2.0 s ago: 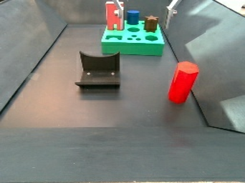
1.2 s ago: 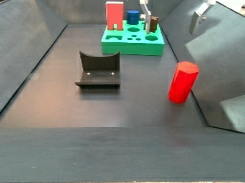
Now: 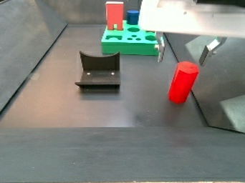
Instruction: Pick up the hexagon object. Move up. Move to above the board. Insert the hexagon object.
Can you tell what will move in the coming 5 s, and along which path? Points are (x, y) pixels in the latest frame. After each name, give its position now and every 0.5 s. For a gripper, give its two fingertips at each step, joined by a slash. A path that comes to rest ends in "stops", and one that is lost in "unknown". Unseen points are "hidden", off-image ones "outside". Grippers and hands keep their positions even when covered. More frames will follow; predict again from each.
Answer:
red hexagonal prism: (183, 82) (183, 82) (182, 82) (180, 81) (181, 79) (183, 74) (188, 61) (196, 43) (206, 20) (216, 0) (207, 0)
gripper: (162, 61)/(198, 65) (164, 73)/(198, 77) (163, 77)/(197, 80) (173, 77)/(188, 79) (175, 77)/(190, 78) (176, 70)/(191, 71) (180, 56)/(197, 58) (187, 37)/(205, 39) (196, 15)/(216, 17) outside outside

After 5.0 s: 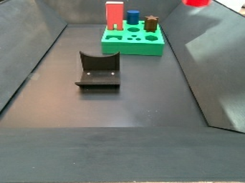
red hexagonal prism: (207, 0) hidden hidden hidden hidden (144, 0) (145, 3) (147, 8) (150, 14) (152, 19) (153, 22)
gripper: outside outside outside outside outside outside outside (141, 3)/(152, 2) (144, 11)/(155, 11) (145, 15)/(156, 15) (146, 17)/(157, 17)

